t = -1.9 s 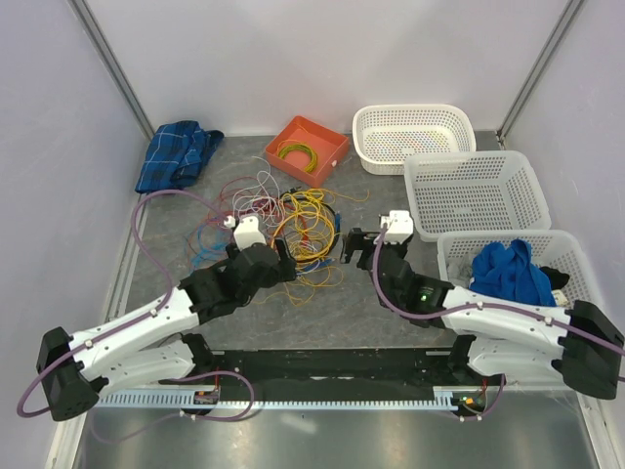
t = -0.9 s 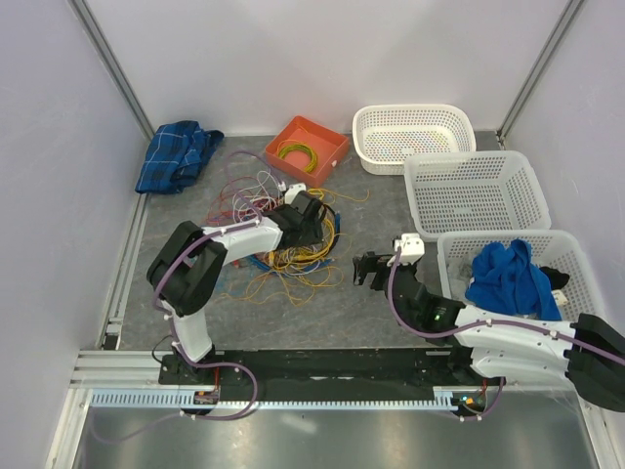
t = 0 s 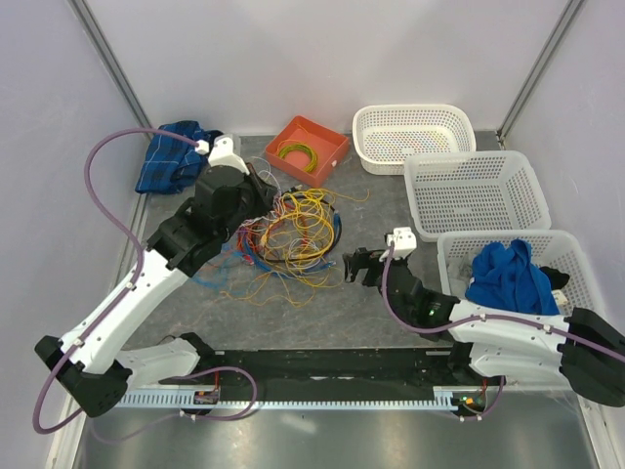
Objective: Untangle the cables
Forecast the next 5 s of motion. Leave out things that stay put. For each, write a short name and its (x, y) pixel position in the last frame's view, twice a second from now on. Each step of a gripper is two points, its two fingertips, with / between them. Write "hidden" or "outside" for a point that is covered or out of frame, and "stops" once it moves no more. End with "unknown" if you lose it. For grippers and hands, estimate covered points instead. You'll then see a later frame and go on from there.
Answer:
thin yellow wire: (291, 219) (291, 219) (291, 219) (291, 219) (299, 215) (313, 184) (314, 165) (308, 163) (298, 160) (272, 154) (300, 139)
robot's left gripper: (275, 189)/(275, 189) (278, 198)/(278, 198) (274, 202)/(274, 202) (272, 201)/(272, 201) (270, 201)/(270, 201) (239, 202)/(273, 195) (269, 226)/(294, 230) (293, 204)/(321, 219) (302, 182)/(304, 183) (295, 167)/(295, 167) (298, 123)/(298, 123)
robot's right gripper: (344, 254)/(376, 251) (306, 227)/(338, 214) (317, 227)/(351, 214) (311, 223)/(342, 213) (328, 203)/(328, 203) (350, 165)/(350, 165) (345, 147)/(345, 147) (336, 134)/(336, 134) (336, 143)/(336, 143) (330, 163)/(371, 159) (353, 217)/(389, 213)

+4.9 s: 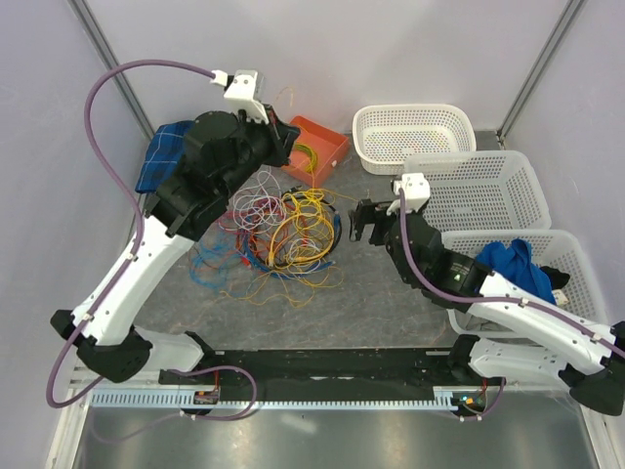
thin yellow wire: (298, 137) (314, 154) (312, 144) (307, 141) (298, 144) (293, 146) stops
thin yellow wire: (305, 239) (305, 239) (305, 239) (305, 239) (305, 239) (305, 239) (305, 239) (305, 239) (306, 236) (307, 227) (300, 208)
robot's left gripper: (298, 128)/(298, 128) (312, 115)/(312, 115) (303, 98)/(303, 98) (308, 102)/(308, 102) (300, 116)/(322, 109) (289, 120)/(315, 111) (283, 212)/(311, 205) (287, 249)/(315, 241) (302, 254)/(305, 254) (293, 228)/(293, 228) (266, 181)/(266, 181)
robot's right gripper: (352, 210)/(389, 206) (362, 240)/(396, 237) (358, 249)/(390, 247) (350, 254)/(381, 252) (348, 255)/(379, 254) (349, 257)/(380, 256) (350, 258)/(381, 257) (358, 256)/(389, 256) (358, 257)/(389, 257) (358, 255)/(389, 256) (338, 241)/(367, 235)

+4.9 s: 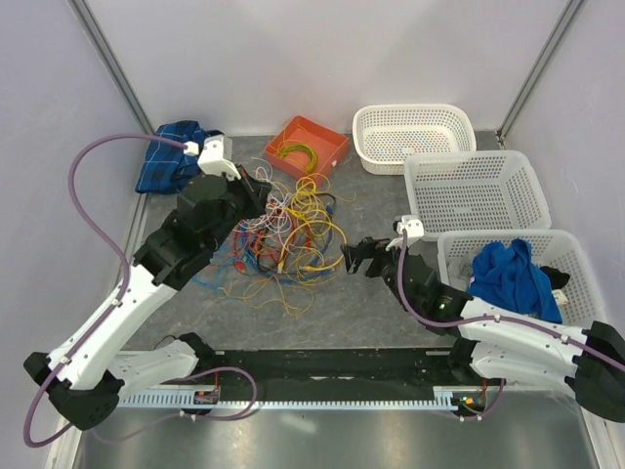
thin yellow wire: (301, 205) (295, 219) (295, 219) (299, 214) (313, 198) (331, 184) (334, 171) (333, 172) (331, 169) (320, 146) (310, 144)
black cable: (297, 236) (310, 248) stops
robot's left gripper: (269, 185)/(269, 185) (265, 188)/(265, 188) (266, 189)/(266, 189) (269, 191)/(269, 191) (249, 194)/(279, 194) (253, 205)/(284, 210) (281, 199)/(306, 219) (311, 199)/(331, 217) (322, 197)/(322, 197) (320, 129)/(320, 129) (315, 122)/(315, 122)
robot's right gripper: (343, 245)/(372, 242) (311, 225)/(338, 214) (290, 243)/(313, 224) (290, 230)/(295, 227) (320, 204)/(320, 204) (335, 184)/(335, 184) (336, 177)/(336, 177) (334, 182)/(334, 182) (338, 182)/(341, 182) (342, 210)/(377, 205) (359, 252)/(392, 246)

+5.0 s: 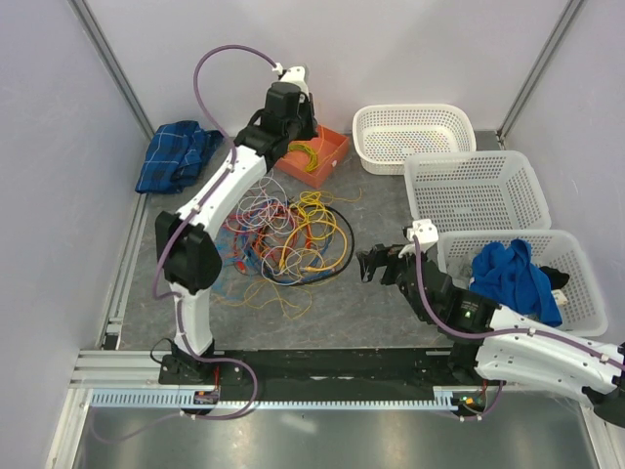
long yellow cable: (316, 211) (316, 211) (316, 211) (316, 211) (316, 211) (319, 209) (316, 202) (306, 191) (300, 183) (301, 186) (308, 199)
robot's left gripper: (315, 124)/(315, 124) (314, 104)/(314, 104) (296, 126)/(323, 122) (293, 163)/(323, 158) (292, 233)/(321, 228) (290, 225)/(307, 219) (294, 224)/(294, 224) (268, 203)/(268, 203) (268, 180)/(268, 180) (268, 175)/(268, 175) (257, 173)/(257, 173)
robot's right gripper: (358, 252)/(391, 246) (361, 250)/(394, 246) (363, 251)/(396, 248) (359, 254)/(391, 250) (366, 261)/(396, 260) (368, 266)/(398, 265) (365, 266)/(397, 263) (348, 253)/(378, 245) (303, 247)/(332, 229) (294, 228)/(326, 212) (305, 209)/(305, 209)

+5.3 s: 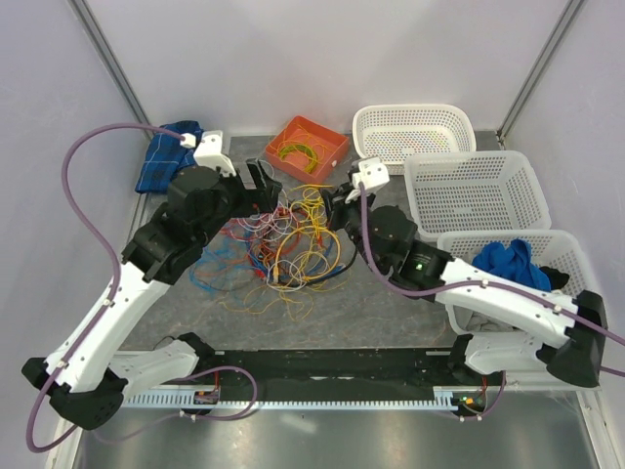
long yellow cable: (312, 207) (325, 194) (331, 186) (329, 187) (332, 190) (341, 190) (352, 192) (368, 196) (376, 207) (361, 212) (355, 210)
robot's left gripper: (244, 186)/(279, 184) (271, 207)/(295, 218) (314, 212)/(333, 239) (329, 203)/(347, 225) (339, 204)/(339, 204) (295, 205)/(295, 205) (259, 219)/(259, 219) (259, 216)/(260, 216) (254, 195)/(288, 208) (322, 201)/(342, 234) (357, 211)/(360, 218)
robot's right gripper: (322, 187)/(322, 187) (339, 172)/(339, 172) (340, 168)/(340, 168) (335, 175)/(335, 175) (338, 174)/(338, 174) (357, 172)/(357, 172) (374, 173)/(374, 173) (390, 178)/(390, 178) (384, 178)/(384, 178) (367, 184)/(367, 184) (357, 188)/(357, 188)

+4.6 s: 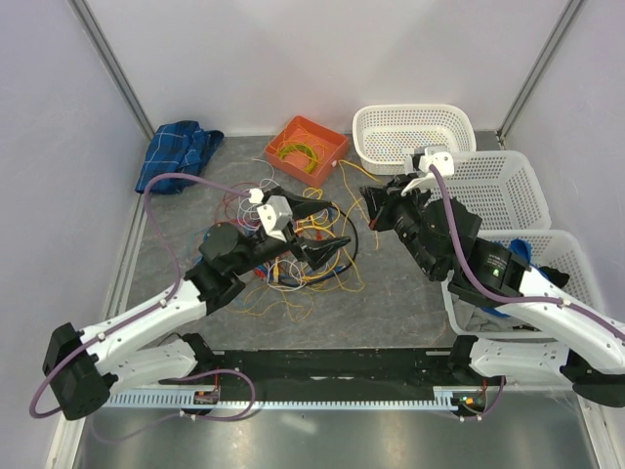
long yellow cable: (357, 213) (354, 210) (350, 207) (357, 215) (357, 217) (359, 189) (344, 151) (325, 112) (316, 130) (318, 143) (318, 152)
robot's left gripper: (332, 204)/(350, 236) (360, 216)/(360, 216) (347, 220)/(348, 220) (345, 220)/(352, 235) (357, 230)/(357, 230) (343, 180)/(343, 180) (333, 115)/(333, 115) (313, 63)/(313, 63) (308, 69)/(308, 69) (295, 96)/(295, 96) (294, 118)/(294, 118)
robot's right gripper: (363, 185)/(363, 185) (358, 187)/(358, 187) (358, 190)/(358, 190) (365, 185)/(365, 185) (364, 186)/(364, 186) (360, 210)/(391, 206) (361, 230)/(396, 226) (367, 255)/(400, 251) (355, 267)/(386, 263) (351, 273)/(383, 269) (354, 274)/(385, 270)

